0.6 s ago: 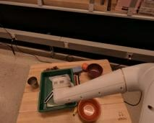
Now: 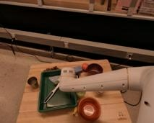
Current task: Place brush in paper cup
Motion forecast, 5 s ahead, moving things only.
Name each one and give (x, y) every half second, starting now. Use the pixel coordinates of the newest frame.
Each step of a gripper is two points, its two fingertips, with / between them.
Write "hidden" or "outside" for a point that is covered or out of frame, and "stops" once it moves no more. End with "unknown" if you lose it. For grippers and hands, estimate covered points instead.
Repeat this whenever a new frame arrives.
white dish brush with black grip: (56, 89) (57, 89) (58, 89) (58, 88) (59, 88) (60, 87) (61, 87) (62, 87) (63, 86) (64, 83) (64, 83)
robot's right gripper: (77, 85)/(61, 80) (74, 80)/(58, 77) (70, 79)/(55, 76) (69, 78)/(54, 76) (66, 80)/(55, 78) (61, 79)/(59, 78) (61, 76)/(60, 76) (64, 71)/(63, 71) (71, 73)/(70, 72) (72, 70)/(70, 70) (71, 70)/(70, 70)

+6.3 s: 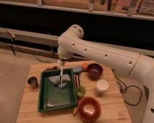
white dish brush with black grip: (61, 71) (65, 68) (69, 66) (73, 66) (79, 66) (85, 66) (92, 68) (97, 68) (102, 69) (105, 70) (109, 70)
robot's right gripper: (65, 59)/(64, 59) (68, 56)/(67, 56) (72, 54)/(70, 54) (75, 54)/(74, 54) (83, 54)/(81, 54) (92, 54)/(91, 54) (100, 56)/(98, 55) (107, 57)/(105, 56) (113, 58)/(112, 57) (118, 59)/(117, 58) (122, 59)/(121, 58)

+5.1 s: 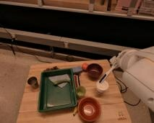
white dish brush with black grip: (109, 70) (111, 73) (116, 76) (121, 77) (118, 74) (115, 72) (112, 69) (112, 71) (111, 73) (111, 75) (110, 77)
robot's right gripper: (123, 60)/(122, 59) (125, 62)/(124, 61) (130, 66)/(129, 65) (137, 66)/(135, 65) (135, 62)/(133, 61) (128, 57)/(127, 56) (123, 57)/(122, 56) (120, 59)/(119, 58) (121, 64)/(120, 64) (119, 66)/(118, 66) (119, 68)/(118, 68)

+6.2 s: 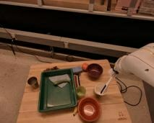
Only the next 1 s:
white dish brush with black grip: (109, 81) (106, 74) (103, 73)
white paper cup: (100, 90) (100, 87) (101, 85)
robot's right gripper: (120, 71)/(116, 69) (121, 66)/(107, 59) (119, 61)/(102, 54)

